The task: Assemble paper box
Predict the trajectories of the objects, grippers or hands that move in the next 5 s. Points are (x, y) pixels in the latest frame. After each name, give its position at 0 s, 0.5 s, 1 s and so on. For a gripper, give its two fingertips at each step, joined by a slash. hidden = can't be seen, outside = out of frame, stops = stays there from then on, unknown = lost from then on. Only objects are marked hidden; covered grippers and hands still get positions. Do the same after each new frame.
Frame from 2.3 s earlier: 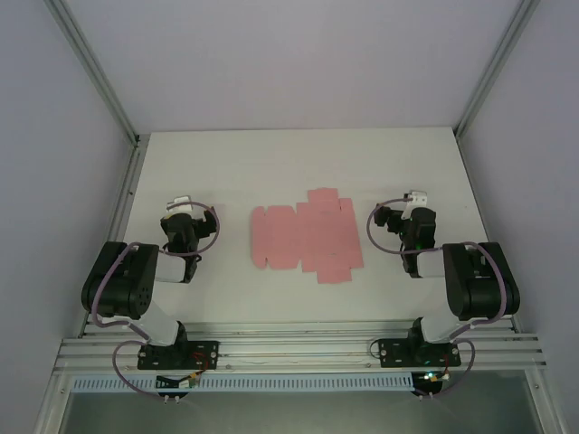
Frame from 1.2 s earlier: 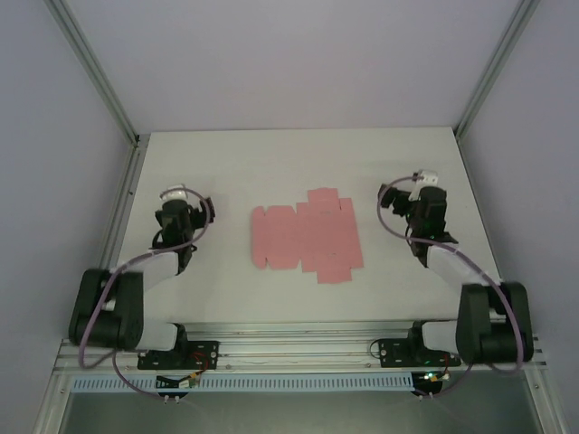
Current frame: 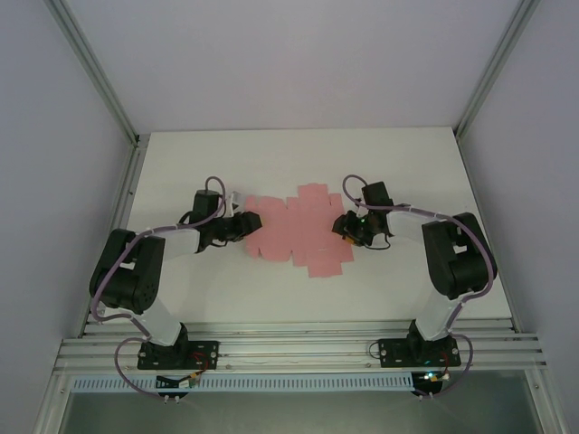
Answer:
pink paper box: (299, 229) (302, 209) (308, 198) (307, 194) (306, 190) (318, 244) (311, 251) (308, 250) (303, 249) (299, 248) (297, 247)
robot's left gripper: (259, 224)/(265, 221) (262, 206)/(262, 206) (256, 203)/(256, 203) (251, 207)/(251, 207) (196, 198)/(223, 190) (188, 202)/(218, 190) (216, 191)/(245, 189) (242, 180)/(266, 185) (266, 186)/(284, 197) (272, 178)/(296, 189) (263, 172)/(292, 174)
robot's right gripper: (336, 230)/(345, 235) (355, 205)/(373, 212) (359, 214)/(368, 213) (360, 216)/(360, 215) (364, 194)/(364, 194) (353, 215)/(353, 215) (333, 209)/(333, 209) (328, 208)/(328, 208) (327, 204)/(327, 204) (323, 204)/(323, 204) (315, 207)/(315, 207)

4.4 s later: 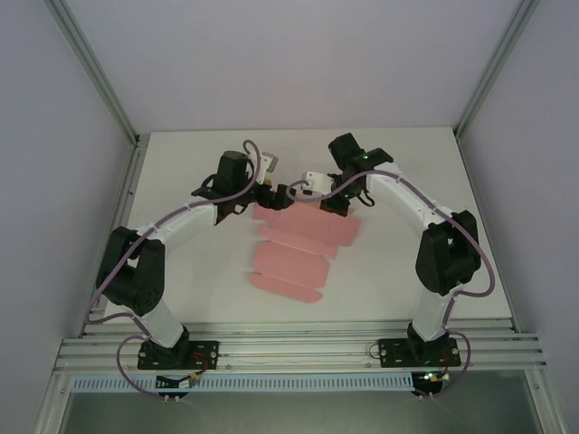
pink paper box: (299, 248) (298, 247) (296, 247) (296, 247) (295, 240) (297, 233) (292, 226) (287, 222) (290, 231) (292, 226) (299, 228)
robot's left gripper: (273, 180)/(296, 191) (264, 173)/(293, 176) (239, 163)/(272, 166) (247, 190)/(274, 202) (251, 184)/(280, 195) (249, 187)/(281, 194) (204, 211)/(230, 201) (237, 206)/(254, 200) (253, 214)/(269, 211) (245, 212)/(264, 211) (259, 216)/(278, 217)
robot's right gripper: (324, 204)/(324, 204) (315, 207)/(315, 207) (319, 206)/(319, 206) (320, 205)/(320, 205) (320, 204)/(320, 204) (327, 197)/(327, 197) (328, 195)/(328, 195) (324, 196)/(324, 195) (328, 194)/(328, 194) stops

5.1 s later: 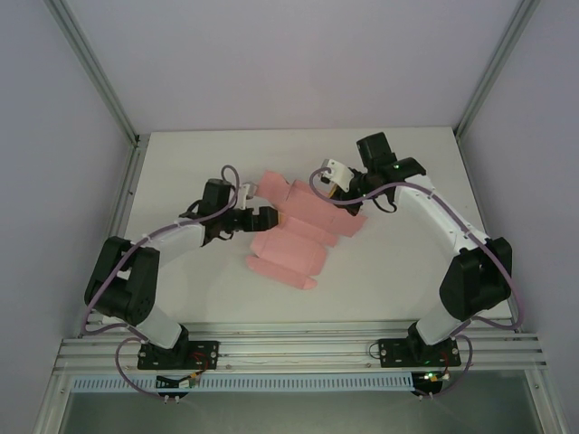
pink paper box: (300, 229) (303, 229) (301, 211) (300, 209) (298, 207) (297, 206) (298, 205) (301, 206) (304, 207) (308, 208) (312, 210)
robot's left gripper: (261, 215)/(281, 217) (249, 212)/(277, 216) (190, 213)/(222, 204) (179, 218)/(209, 205) (201, 191)/(227, 180) (214, 177)/(239, 168) (218, 171)/(242, 162) (239, 171)/(261, 168) (242, 192)/(265, 190) (253, 197)/(272, 197) (267, 193)/(284, 197)
robot's right gripper: (331, 196)/(332, 196) (331, 195)/(331, 195) (321, 174)/(321, 173) (314, 185)/(314, 185) (310, 182)/(310, 182) (309, 174)/(309, 173) (309, 174)/(309, 174) (309, 174)/(309, 174) (313, 175)/(313, 175) (313, 175)/(313, 174) (317, 177)/(317, 177)

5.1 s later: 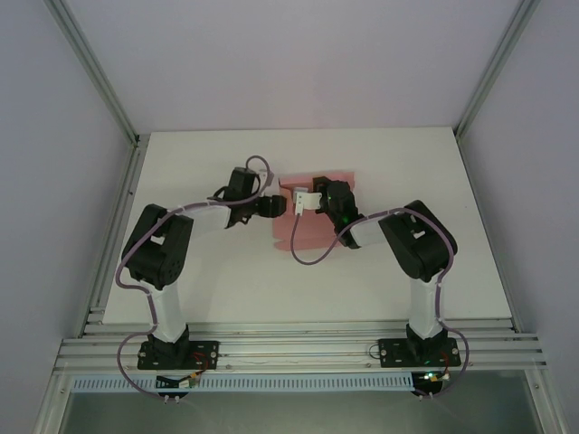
pink paper box: (313, 210) (312, 212) (311, 214) (309, 216) (306, 217) (304, 218) (302, 218) (303, 218) (297, 212) (292, 211) (290, 217)
robot's left gripper: (269, 197)/(286, 202) (272, 203)/(287, 208) (274, 199)/(286, 203) (276, 198)/(284, 200) (274, 200)/(276, 200) (267, 203)/(269, 203) (263, 205)/(270, 205) (268, 205)/(270, 205) (265, 198)/(266, 198) (257, 189)/(259, 189) (257, 195)/(258, 195)
robot's right gripper: (317, 177)/(317, 177) (316, 183)/(316, 182) (314, 184)/(314, 184) (313, 186)/(313, 186) (312, 186)/(312, 186) (308, 186)/(308, 186) (307, 187)/(307, 186) (310, 188)/(311, 182) (318, 174)/(334, 148) (343, 138)/(383, 119) (322, 188)/(342, 174)

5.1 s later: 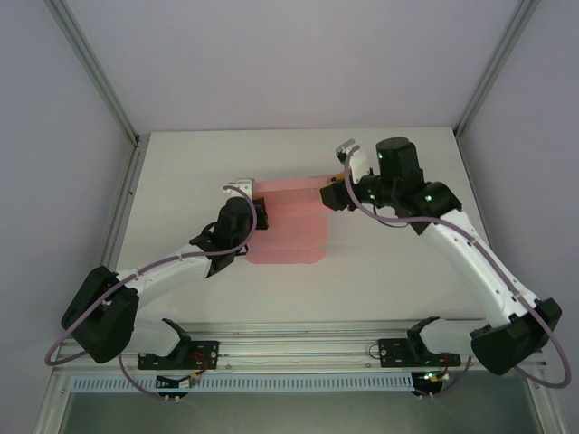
robot's right gripper: (323, 186)/(337, 177) (323, 184)/(328, 181) (311, 191)/(315, 190) (309, 182)/(313, 182) (330, 178)/(344, 179) (353, 204)/(379, 209) (337, 198)/(355, 199) (330, 200)/(344, 200) (327, 199)/(339, 199) (319, 197)/(335, 197) (320, 198)/(337, 197)

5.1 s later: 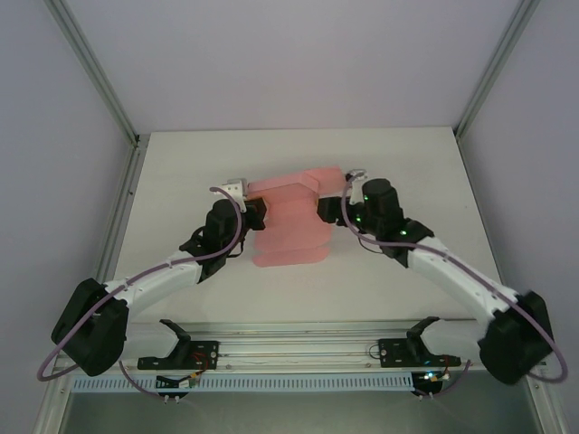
pink paper box: (293, 215) (297, 218) (297, 225) (295, 227) (293, 227) (295, 221) (296, 216) (297, 212) (301, 209) (303, 214) (297, 219)
robot's right gripper: (324, 197)/(343, 196) (391, 181)/(414, 182) (348, 182)/(353, 179) (324, 203)/(328, 198) (315, 209)/(326, 199) (312, 195)/(324, 187) (323, 183)/(323, 182) (320, 175)/(321, 175) (323, 171)/(323, 171) (324, 180)/(335, 176) (318, 203)/(350, 187)

